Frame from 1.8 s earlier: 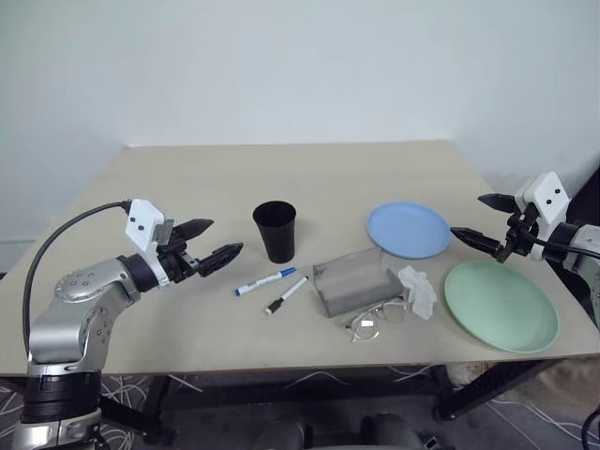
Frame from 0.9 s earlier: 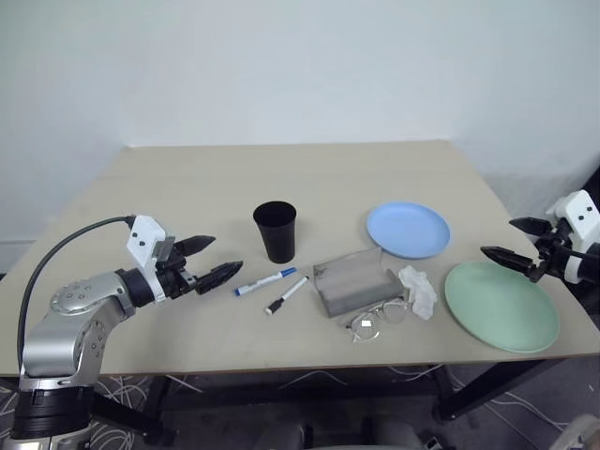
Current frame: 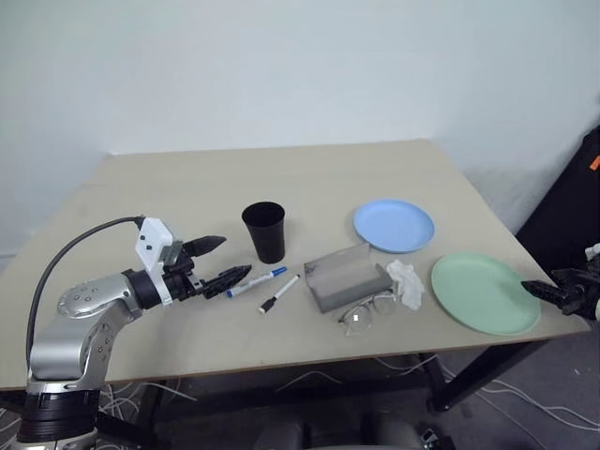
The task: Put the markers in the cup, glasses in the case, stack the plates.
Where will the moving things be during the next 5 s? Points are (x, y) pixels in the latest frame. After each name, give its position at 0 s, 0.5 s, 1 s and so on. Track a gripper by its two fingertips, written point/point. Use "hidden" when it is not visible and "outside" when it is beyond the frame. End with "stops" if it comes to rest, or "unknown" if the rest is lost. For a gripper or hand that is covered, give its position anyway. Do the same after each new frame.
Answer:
green plate: (486, 293) (483, 292) (480, 295) (439, 266) (397, 235) (379, 190) (393, 199) (386, 210) (379, 222) stops
crumpled white tissue: (406, 284) (403, 283) (403, 283) (403, 283) (403, 283) (403, 283) (403, 283) (398, 283) stops
gray glasses case: (346, 278) (343, 278) (343, 278) (343, 278) (343, 278) (342, 279) (342, 279) (337, 280) stops
black-capped marker: (279, 293) (277, 293) (277, 293) (276, 294) (275, 294) (274, 296) (274, 296) (269, 298) (264, 299) stops
blue-capped marker: (257, 281) (254, 282) (254, 282) (253, 282) (252, 282) (250, 284) (250, 284) (246, 286) (241, 288) stops
right gripper: (551, 273)/(521, 283) (500, 298)/(516, 312) (508, 298)/(512, 304) (471, 266)/(474, 272) (433, 233)/(435, 239) (418, 186)/(420, 191) (426, 188)/(428, 195) (420, 192)/(424, 202) (415, 196)/(420, 210) (425, 204)/(411, 217) (408, 234)/(395, 263)

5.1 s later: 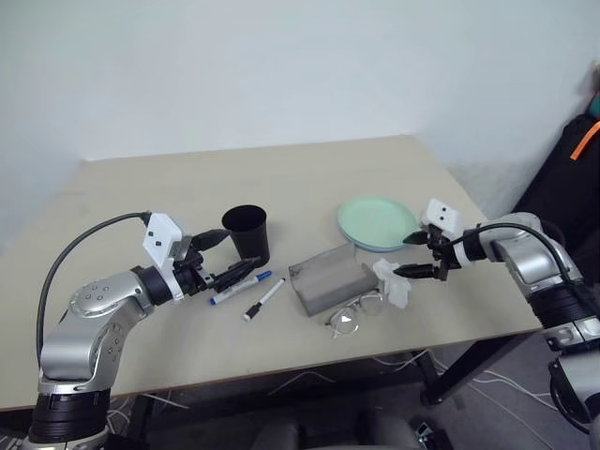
crumpled white tissue: (394, 282) (394, 282) (392, 281) (392, 277) (386, 237) (375, 223) (374, 227) stops
left gripper: (231, 232)/(260, 258) (229, 231)/(258, 257) (229, 231)/(258, 258) (228, 231)/(257, 258) (234, 229)/(263, 256) (230, 231)/(261, 257) (223, 233)/(255, 259) (240, 227)/(271, 255) (286, 241)/(312, 270) (325, 262)/(349, 294) (337, 269)/(361, 302)
right gripper: (403, 241)/(393, 272) (397, 262)/(391, 292) (393, 271)/(390, 286) (392, 272)/(390, 280) (386, 235)/(382, 241) (374, 216)/(372, 223) (374, 208)/(370, 228) (397, 191)/(381, 211) (411, 179)/(403, 213) (409, 186)/(403, 221) (408, 188)/(403, 223)

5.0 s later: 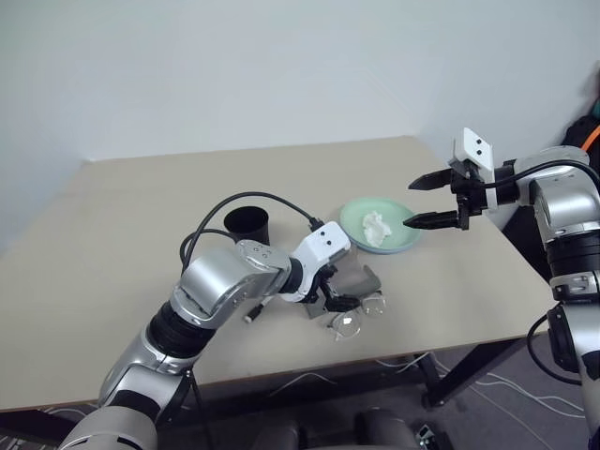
wire-frame glasses: (358, 314) (361, 315) (361, 315) (361, 315) (361, 315) (361, 315) (361, 315) (361, 315) (362, 316) (363, 314) (367, 279)
left gripper: (337, 269)/(361, 302) (356, 286)/(377, 323) (357, 286)/(377, 322) (359, 289)/(376, 317) (361, 295)/(369, 307) (359, 294)/(368, 307) (360, 286)/(374, 312) (359, 291)/(373, 319) (361, 301)/(367, 314) (363, 303)/(366, 308) (365, 270)/(368, 274)
right gripper: (408, 188)/(403, 223) (412, 206)/(406, 241) (415, 202)/(408, 238) stops

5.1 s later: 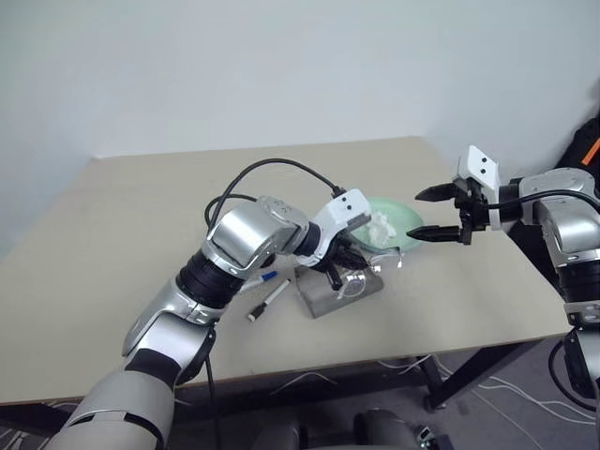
wire-frame glasses: (368, 270) (337, 266) (341, 282) (340, 285) (340, 286) (340, 286) (340, 286) hidden hidden hidden hidden
left gripper: (366, 262)/(368, 266) (336, 256)/(338, 261) (340, 274)/(343, 278) (335, 265)/(345, 283) (335, 227)/(358, 257) (320, 228)/(330, 242) (325, 246)/(330, 254) (330, 267)/(336, 274) (323, 268)/(329, 276) (300, 264)/(319, 289) (279, 269)/(297, 297)

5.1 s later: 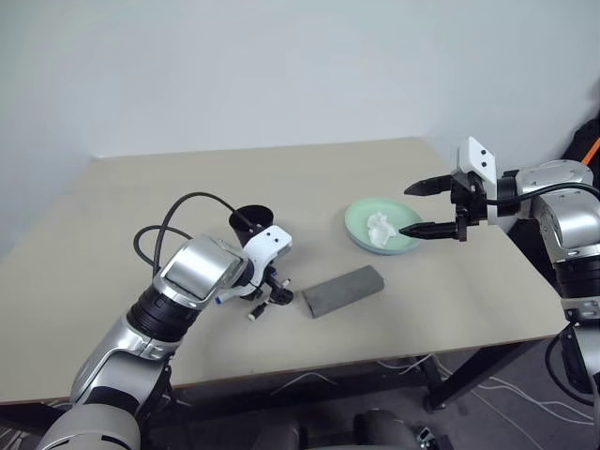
black-capped marker: (269, 300) (269, 300) (269, 300) (272, 299) (323, 255) (300, 212) (259, 186) (261, 199) hidden hidden hidden
left gripper: (275, 270)/(292, 298) (277, 279)/(295, 308) (275, 289)/(286, 302) (277, 291)/(280, 295) (326, 249)/(330, 255) (299, 204)/(306, 208) (253, 177)/(263, 179) (254, 189)/(268, 194) (249, 196)/(280, 215) (255, 244)/(273, 277) (240, 265)/(258, 293)
right gripper: (404, 192)/(398, 232) (401, 193)/(397, 232) (400, 196)/(395, 234) (400, 196)/(395, 234) (400, 196)/(395, 234) (399, 196)/(394, 234) (398, 195)/(393, 233) (398, 195)/(392, 233) (396, 194)/(391, 231) (395, 192)/(390, 230) (392, 189)/(386, 228)

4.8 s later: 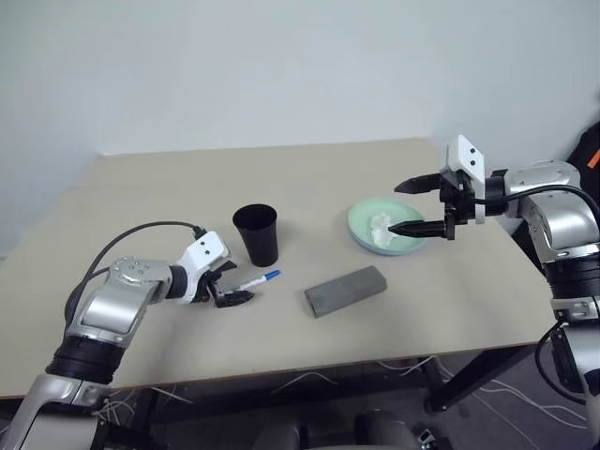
blue-capped marker: (249, 286) (249, 286) (249, 286) (249, 286) (249, 286) (249, 286) (254, 288) (261, 295) (283, 233) (278, 196) (274, 213)
left gripper: (237, 265)/(255, 294) (245, 263)/(263, 291) (246, 266)/(264, 294) (248, 265)/(268, 293) (251, 264)/(271, 291) (252, 266)/(273, 292) (257, 277)/(271, 303) (263, 290)/(268, 298) (286, 225)/(292, 233) (277, 181)/(288, 188) (266, 182)/(285, 192)

